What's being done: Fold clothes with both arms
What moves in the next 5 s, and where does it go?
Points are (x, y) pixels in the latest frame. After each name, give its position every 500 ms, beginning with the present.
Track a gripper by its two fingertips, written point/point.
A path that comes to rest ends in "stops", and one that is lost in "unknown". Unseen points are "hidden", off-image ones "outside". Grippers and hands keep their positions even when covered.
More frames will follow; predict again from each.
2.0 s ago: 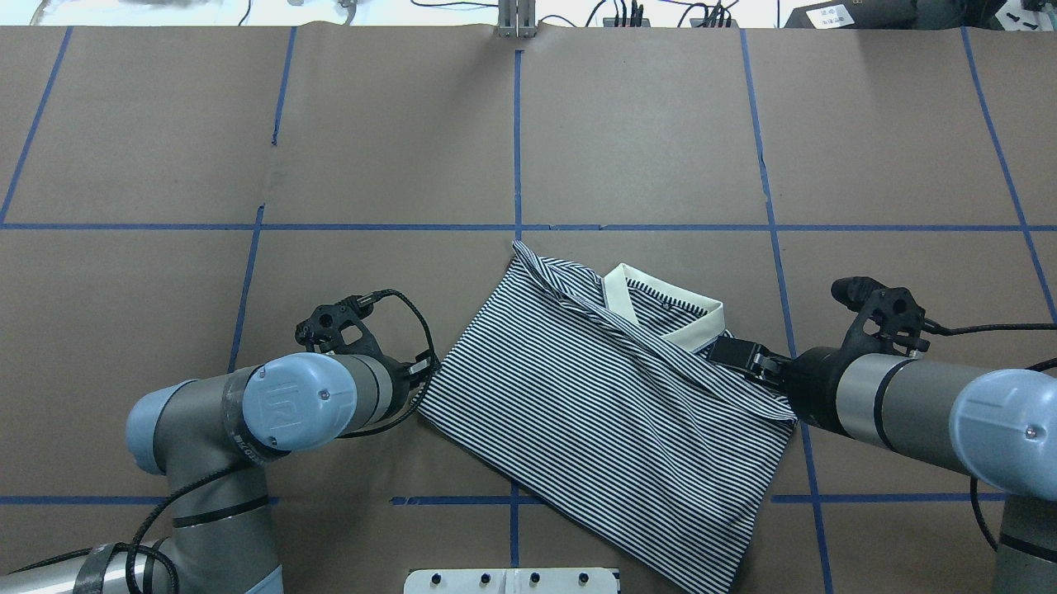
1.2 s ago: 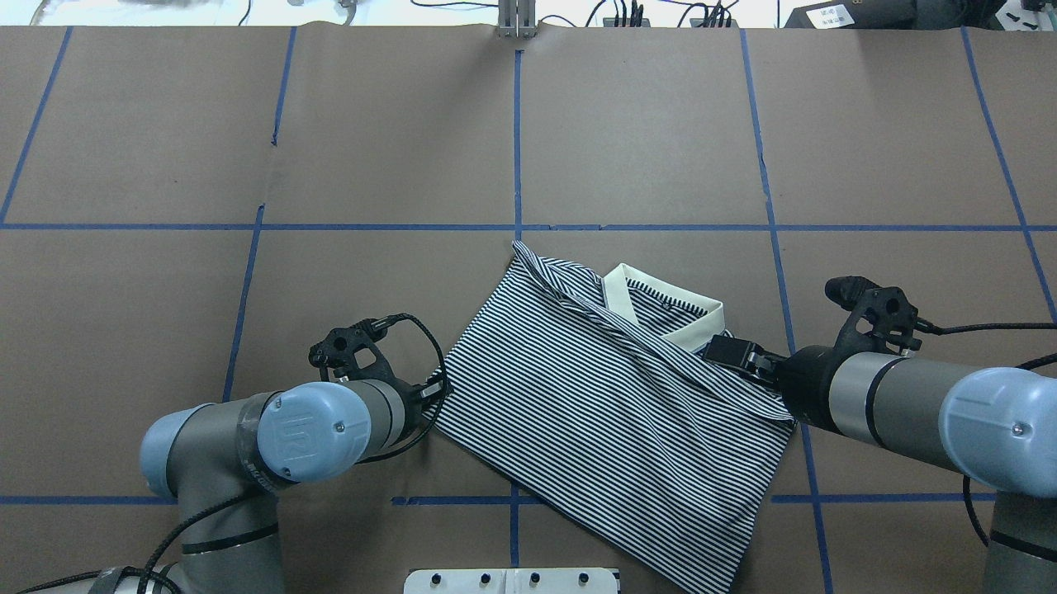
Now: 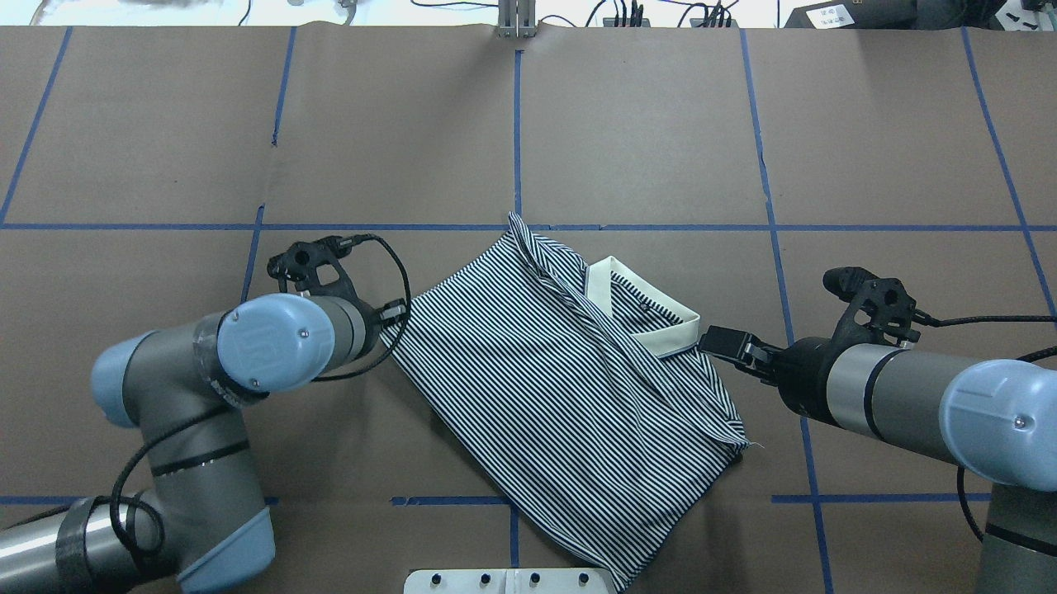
striped shirt with white collar: (566, 388) (511, 328) (491, 291) (487, 280) stops
robot's left gripper: (379, 318)/(380, 317) (386, 179)/(387, 178) (419, 126)/(420, 126) (387, 91)/(407, 86) (302, 115)/(329, 104) (289, 139)/(316, 129) stops
robot's right gripper: (702, 343)/(761, 372) (692, 339)/(750, 367) (678, 323)/(735, 353) (629, 306)/(687, 334) (521, 314)/(581, 338) (505, 370)/(558, 392) (517, 393)/(559, 410) (527, 394)/(566, 411) (526, 398)/(562, 415) (530, 400)/(560, 414) (544, 406)/(548, 408)

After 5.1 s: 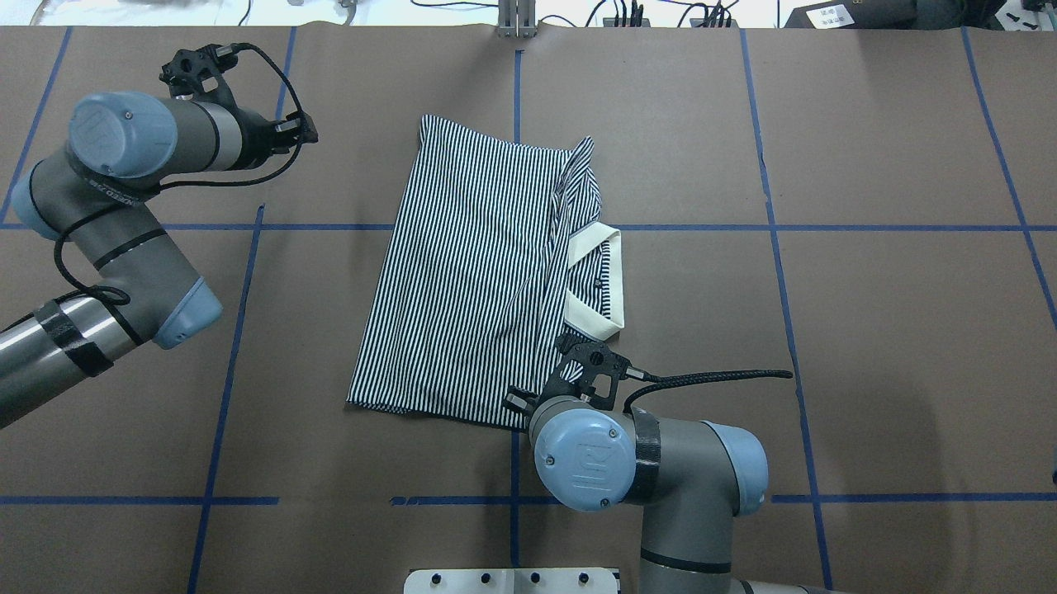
striped shirt with white collar: (487, 280) (489, 284) (498, 293) (503, 298) (504, 299) (504, 299) (504, 299) (504, 299) (504, 299) (505, 301) (511, 309)
robot's left gripper: (288, 147)/(314, 136) (296, 141)/(322, 129) (357, 193)/(382, 175) (378, 334)/(408, 314) (380, 411)/(413, 391) (379, 429)/(412, 411) (378, 432)/(410, 415) (380, 440)/(411, 423) (380, 442)/(403, 429) (396, 435)/(397, 435) (404, 450)/(405, 450)
robot's right gripper: (545, 406)/(546, 406) (552, 400)/(553, 401) (582, 408)/(583, 409) (591, 415)/(592, 416) (590, 415)/(592, 416) (590, 415)/(591, 416) (590, 415)/(591, 415) (589, 415)/(590, 415) (590, 415)/(591, 415) (591, 413)/(593, 413) (625, 419)/(626, 419)

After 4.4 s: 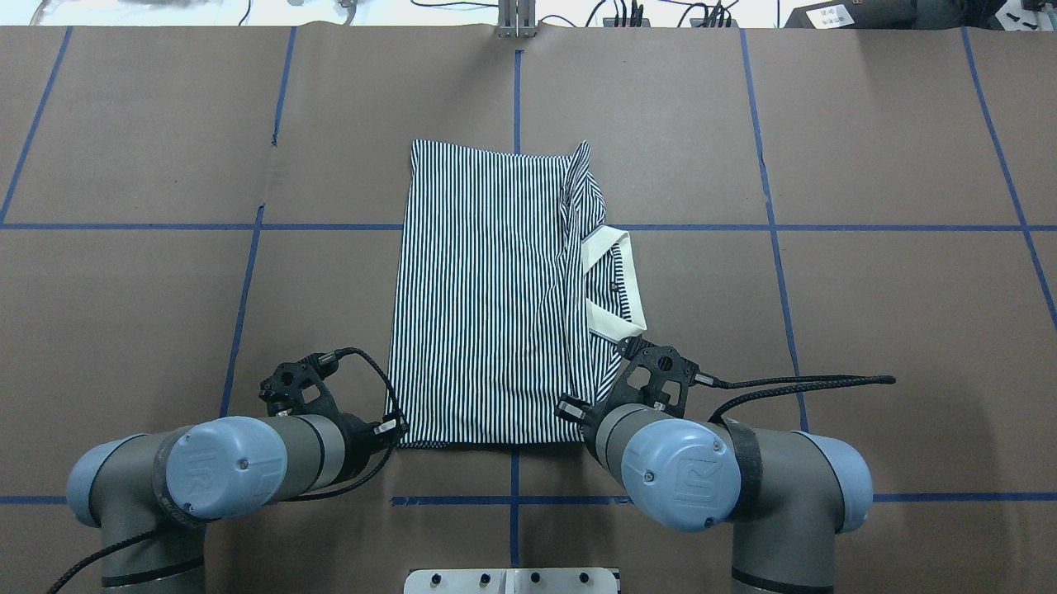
striped shirt with white collar: (504, 299) (509, 307) (511, 295) (512, 273) (514, 268) (516, 262) stops
robot's left gripper: (394, 436)/(394, 435) (405, 446)/(406, 446) (404, 364)/(405, 363) (374, 261)/(375, 261) (379, 238)/(379, 238) (372, 207)/(373, 206) (367, 159)/(392, 150) (334, 153)/(390, 137) (236, 128)/(298, 123) outside/(38, 80) outside
robot's right gripper: (590, 414)/(592, 414) (618, 421)/(619, 422) (607, 341)/(608, 342) (597, 247)/(598, 248) (594, 226)/(595, 227) (588, 209)/(589, 210) (588, 168)/(610, 174) (601, 123)/(654, 135) (700, 72)/(757, 82) (890, 48)/(949, 46) (1037, 78)/outside

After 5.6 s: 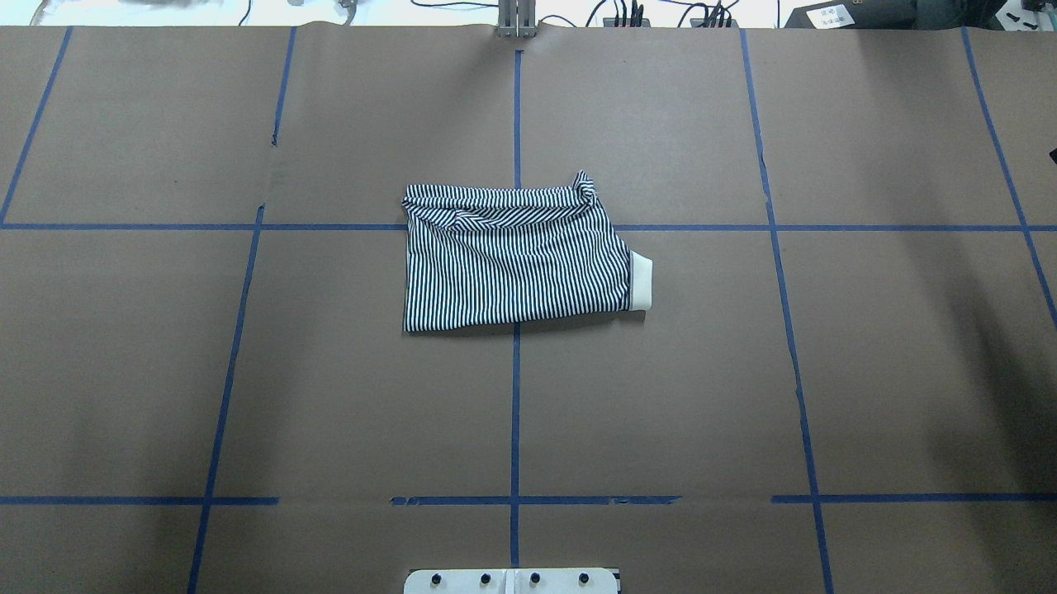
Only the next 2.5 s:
robot's right gripper: (1054, 165)/outside (1033, 200)/outside outside outside outside outside

